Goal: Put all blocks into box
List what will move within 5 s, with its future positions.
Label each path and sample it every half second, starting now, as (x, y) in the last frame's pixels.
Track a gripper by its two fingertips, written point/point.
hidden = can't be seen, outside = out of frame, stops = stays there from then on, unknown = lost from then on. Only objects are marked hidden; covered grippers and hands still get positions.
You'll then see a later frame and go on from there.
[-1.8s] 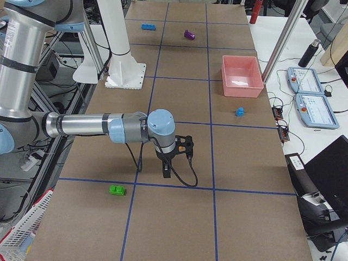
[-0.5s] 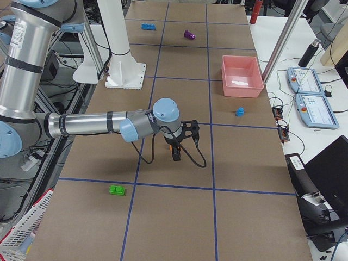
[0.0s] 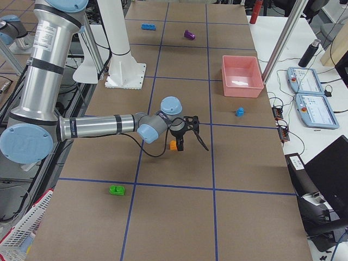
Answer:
orange block: (176, 146) (176, 146) (176, 146) (179, 142) (186, 134) (201, 116) (222, 93) (235, 84) (243, 80) (243, 81) (240, 84)
robot's right gripper: (181, 134)/(182, 149) (180, 136)/(181, 149) (176, 137)/(177, 149) (174, 141)/(174, 150) (177, 136)/(178, 141) (200, 114)/(200, 119) (221, 89)/(221, 93) (239, 75)/(240, 78) (242, 77)/(243, 81) (242, 75)/(243, 83) (241, 69)/(243, 79)

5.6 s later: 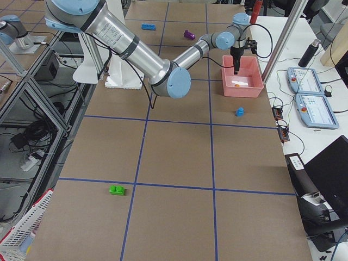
purple block: (189, 35) (189, 35) (189, 35) (189, 35) (190, 35) (190, 34) (191, 33) (198, 35) (213, 39) (228, 44) (237, 50)
robot's left gripper: outside/(197, 0) (197, 12)/(191, 16) (194, 21)/(188, 25) (193, 28)/(187, 32) (191, 30)/(186, 34) (189, 33)/(186, 35) (189, 32)/(187, 34) (193, 32)/(192, 33) (205, 35)/(205, 37) (225, 45)/(226, 46) (240, 51)/(241, 53)
robot's right gripper: (233, 65)/(234, 74) (217, 74)/(219, 85) (200, 89)/(201, 100) (192, 100)/(192, 112) (190, 102)/(191, 115) (190, 102)/(191, 115) (191, 102)/(192, 114) (194, 96)/(196, 108) (197, 91)/(199, 103) stops

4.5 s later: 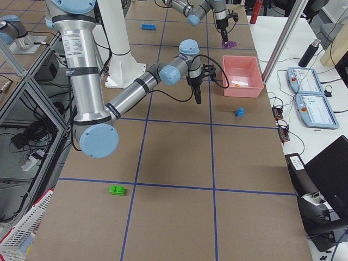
purple block: (229, 45) (238, 51) (242, 58) (237, 68) (235, 74) hidden hidden hidden hidden (235, 74) (235, 74)
small blue block: (240, 112) (240, 112) (240, 112) (240, 112) (240, 112) (240, 112) (240, 111) (241, 110) (241, 109) (247, 88) (246, 71)
robot's left gripper: (227, 45)/(227, 47) (240, 51)/(242, 53) (236, 57)/(237, 61) (233, 55)/(234, 62) (224, 45)/(222, 52) (214, 31)/(210, 38) (212, 30)/(207, 36) stops
robot's right gripper: (197, 91)/(199, 103) (198, 92)/(200, 104) (199, 91)/(201, 103) (200, 92)/(203, 104) (214, 97)/(217, 109) (233, 99)/(235, 110) (240, 103)/(244, 114) (239, 108)/(242, 116) (241, 108)/(242, 112) (251, 88)/(251, 92) (247, 67)/(247, 71)

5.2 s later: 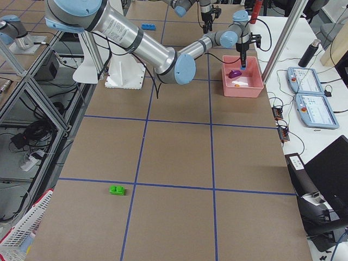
small blue block: (243, 66) (240, 71) (236, 76) stops
robot's left gripper: (211, 31)/(207, 37) (211, 31)/(207, 37) (211, 31)/(207, 38) (210, 30)/(206, 37) (200, 23)/(197, 29) (194, 21)/(190, 27) (191, 20)/(188, 25) (188, 18)/(186, 24) (186, 17)/(184, 23) (179, 18)/(177, 23) (167, 24)/(165, 30)
robot's right gripper: (244, 64)/(244, 67) (239, 68)/(239, 71) (237, 68)/(237, 74) (238, 59)/(238, 68) (228, 55)/(229, 62) (219, 52)/(219, 60) (217, 49)/(218, 56) (214, 53)/(215, 59) (207, 61)/(208, 67) (190, 79)/(191, 87) (168, 87)/(170, 97)

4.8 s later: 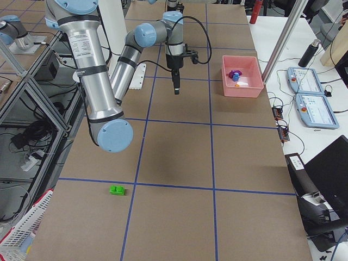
long blue block: hidden hidden hidden hidden hidden hidden hidden hidden hidden (210, 36) (228, 43)
robot's left gripper: (172, 21)/(170, 27) (162, 22)/(160, 29) (157, 20)/(154, 26) (153, 23)/(150, 28) (150, 25)/(148, 29) (149, 27)/(148, 29) (155, 25)/(154, 27) (171, 29)/(170, 30) (190, 31)/(190, 33) (215, 38)/(216, 39) (238, 43)/(240, 45)
robot's right gripper: (176, 86)/(177, 94) (164, 87)/(165, 97) (164, 87)/(165, 97) (164, 87)/(166, 97) (165, 87)/(166, 97) (165, 87)/(166, 97) (165, 87)/(167, 97) (166, 86)/(168, 96) (170, 87)/(172, 97) (177, 92)/(181, 102) (187, 102)/(192, 113)

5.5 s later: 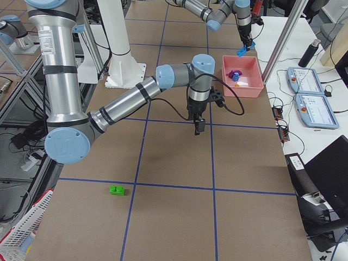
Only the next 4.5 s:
long blue block: (246, 49) (240, 64) (239, 68) stops
robot's left gripper: (245, 48)/(247, 50) (242, 52)/(245, 56) (235, 48)/(237, 55) (224, 35)/(222, 42) (218, 16)/(214, 22) (217, 11)/(213, 17) stops
robot's right gripper: (190, 120)/(197, 134) (179, 136)/(184, 151) (168, 144)/(172, 161) (149, 159)/(150, 176) (135, 172)/(134, 190) (127, 173)/(125, 190) (120, 183)/(119, 200) (118, 182)/(118, 199) (117, 182)/(116, 196) (115, 186)/(115, 195)

